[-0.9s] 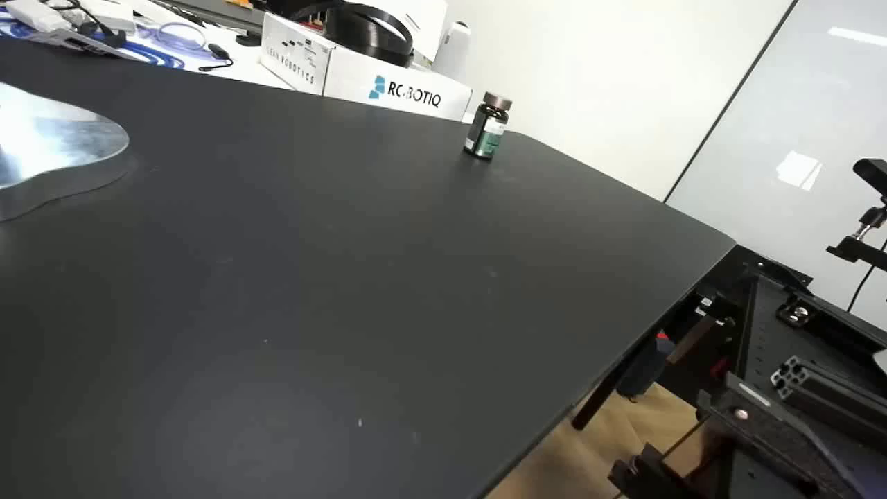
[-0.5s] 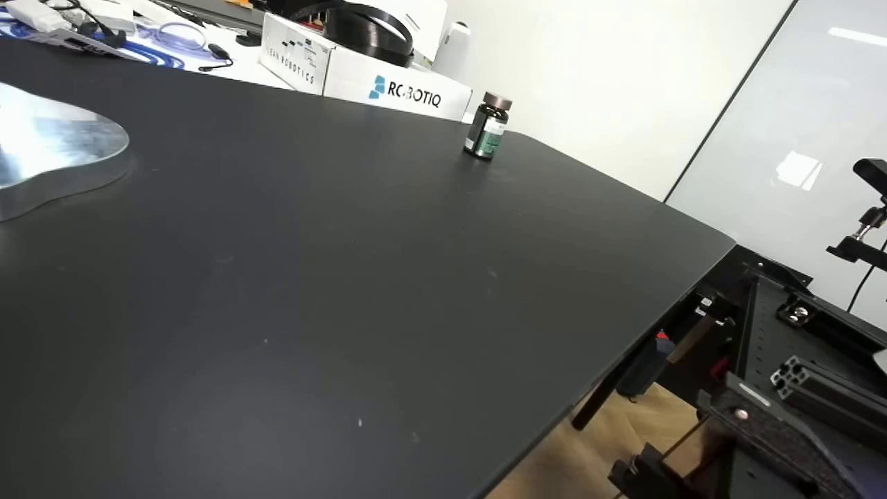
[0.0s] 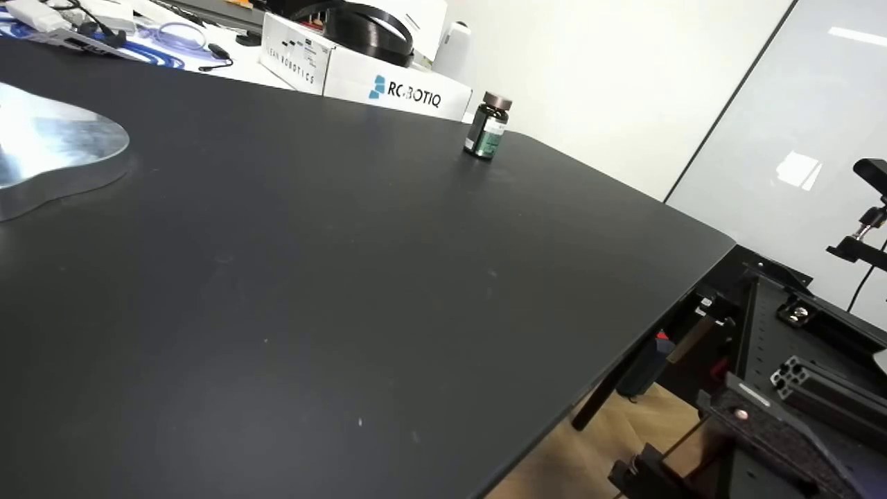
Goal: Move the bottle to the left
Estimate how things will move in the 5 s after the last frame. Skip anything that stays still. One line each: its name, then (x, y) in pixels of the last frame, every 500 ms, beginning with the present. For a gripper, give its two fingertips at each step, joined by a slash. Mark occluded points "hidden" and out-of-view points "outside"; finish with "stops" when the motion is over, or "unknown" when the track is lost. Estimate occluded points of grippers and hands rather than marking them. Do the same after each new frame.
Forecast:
dark bottle with green label: (488, 126) (488, 126) (488, 126) (488, 126) (488, 126) (486, 125) (485, 124) (490, 116) (519, 77) (533, 53) (507, 49)
black robot gripper: outside (657, 1)/(668, 17) (614, 20)/(627, 33) (567, 41)/(584, 50) (521, 61)/(541, 68) (508, 74)/(525, 82) (494, 88)/(509, 97) (490, 90)/(502, 100) (521, 48)/(534, 58) (533, 16)/(545, 27) (506, 5)/(514, 16)

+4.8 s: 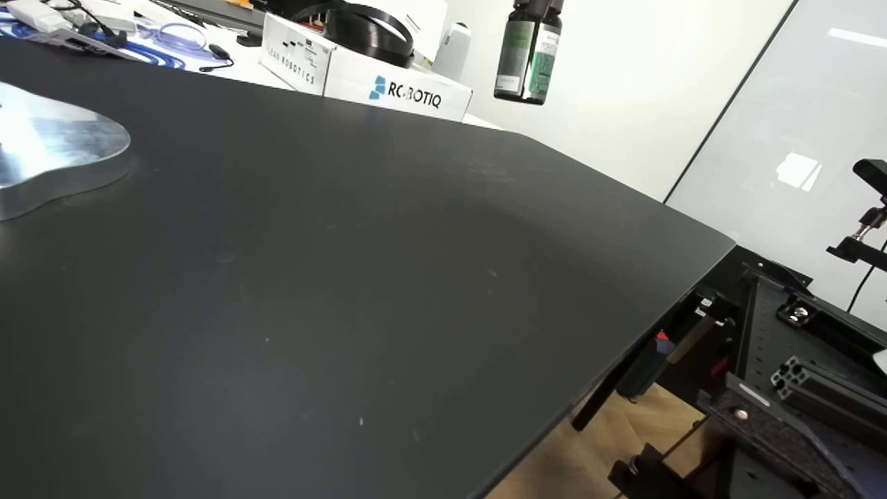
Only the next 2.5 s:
dark bottle with green label: (529, 49) (472, 49) (415, 49) (360, 61) (328, 94) (328, 111)
black robot gripper: (528, 4)/(538, 15) (472, 5)/(478, 17) (417, 6)/(419, 18) (365, 21)/(362, 34) (338, 55)/(331, 70) (338, 69)/(330, 85)

